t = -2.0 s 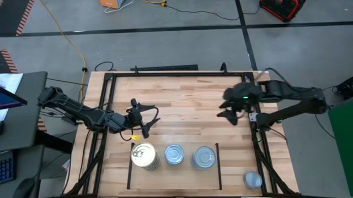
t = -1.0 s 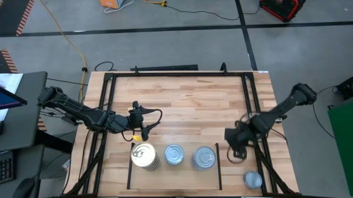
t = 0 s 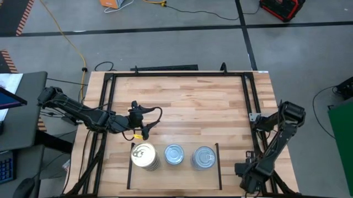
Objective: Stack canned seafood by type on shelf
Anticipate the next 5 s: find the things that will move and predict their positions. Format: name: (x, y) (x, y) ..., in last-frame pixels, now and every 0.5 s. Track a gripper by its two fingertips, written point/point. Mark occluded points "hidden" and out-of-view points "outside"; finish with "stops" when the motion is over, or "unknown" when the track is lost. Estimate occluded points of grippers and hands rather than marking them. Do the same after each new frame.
small blue-labeled seafood can: hidden hidden (214, 111) (214, 111) (214, 111) (207, 108) (196, 103) (194, 104) (187, 105) stops
robot's left gripper: (155, 110)/(160, 120) (155, 110)/(160, 121) (151, 100)/(156, 111) (157, 93)/(159, 103) (170, 100)/(171, 110) (178, 101)/(178, 111) (176, 100)/(177, 109) (179, 99)/(179, 109) (176, 100)/(177, 109) (171, 99)/(172, 108) (180, 93)/(181, 102)
robot's right gripper: (250, 174)/(250, 165) (230, 128)/(232, 121) (224, 117)/(229, 110) (219, 118)/(225, 111) (223, 120)/(228, 114) (212, 114)/(217, 108) (204, 109)/(207, 103) (206, 101)/(210, 97) (194, 108)/(196, 102) (195, 107)/(197, 99) (196, 106)/(199, 97)

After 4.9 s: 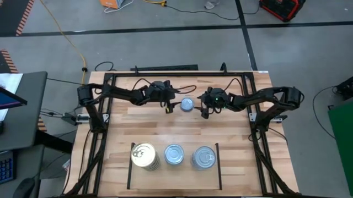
small blue-labeled seafood can: (187, 105) (187, 105) (186, 105) (181, 105) (178, 105) (179, 106) (180, 105) (180, 104) (180, 102) stops
robot's left gripper: (180, 92)/(181, 102) (176, 96)/(177, 105) (176, 103)/(177, 112) (177, 103)/(177, 112) (177, 104)/(177, 113) (175, 105)/(176, 113) (175, 104)/(176, 113) (175, 105)/(177, 114) (175, 106)/(176, 114) (175, 106)/(176, 114) (174, 102)/(175, 110)
robot's right gripper: (194, 107)/(197, 97) (197, 108)/(200, 99) (193, 112)/(194, 103) (183, 110)/(184, 100) (179, 108)/(180, 99) (179, 106)/(181, 96) (179, 108)/(184, 98) (177, 107)/(183, 97) (177, 107)/(183, 97) (179, 109)/(185, 99) (181, 107)/(184, 99)

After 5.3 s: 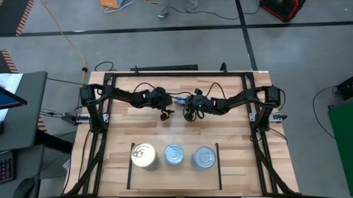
small blue-labeled seafood can: (181, 101) (183, 101) (192, 96) (201, 114) (206, 128) (209, 141) (212, 153) (213, 160) (209, 158) (206, 156) (206, 158)
robot's left gripper: (173, 103)/(174, 112) (171, 102)/(172, 110) (169, 93)/(171, 102) (168, 95)/(170, 104) (165, 93)/(167, 103) (165, 95)/(167, 106) stops
robot's right gripper: (182, 105)/(184, 99) (183, 105)/(185, 100) (192, 99)/(194, 94) (205, 114)/(205, 106) (213, 132)/(214, 126) (225, 154)/(225, 148) (213, 151)/(215, 145) (220, 169)/(222, 164) (211, 159)/(213, 154) (213, 162)/(215, 156) (210, 162)/(211, 155)

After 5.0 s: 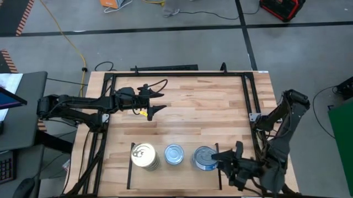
small blue-labeled seafood can: (206, 158) (205, 159) (205, 159) (208, 158) (214, 157) (214, 156) (209, 156) (208, 156) (207, 156) (205, 158) (204, 158)
robot's right gripper: (210, 162)/(211, 155) (209, 162)/(210, 156) (209, 160)/(210, 155) (210, 158)/(210, 154) (220, 159)/(220, 155) (217, 152)/(216, 150) (213, 152)/(212, 151) (212, 152)/(210, 151) (212, 152)/(210, 151) (212, 154)/(210, 153) (212, 149)/(211, 147)

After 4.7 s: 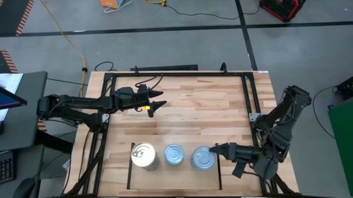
robot's left gripper: (164, 94)/(167, 102) (164, 94)/(167, 102) (159, 91)/(162, 100) (155, 99)/(158, 109) (152, 104)/(153, 114) (151, 103)/(153, 113) (152, 104)/(156, 113) (152, 105)/(155, 114) (152, 108)/(155, 117) (148, 109)/(150, 119) (143, 108)/(145, 118)
robot's right gripper: (211, 150)/(210, 149) (213, 147)/(211, 146) (219, 140)/(218, 136) (230, 125)/(231, 115) (231, 114)/(232, 105) (233, 104)/(236, 96) (244, 88)/(247, 82) (234, 95)/(238, 90) (226, 104)/(228, 98) (222, 109)/(223, 103) (221, 110)/(223, 104)

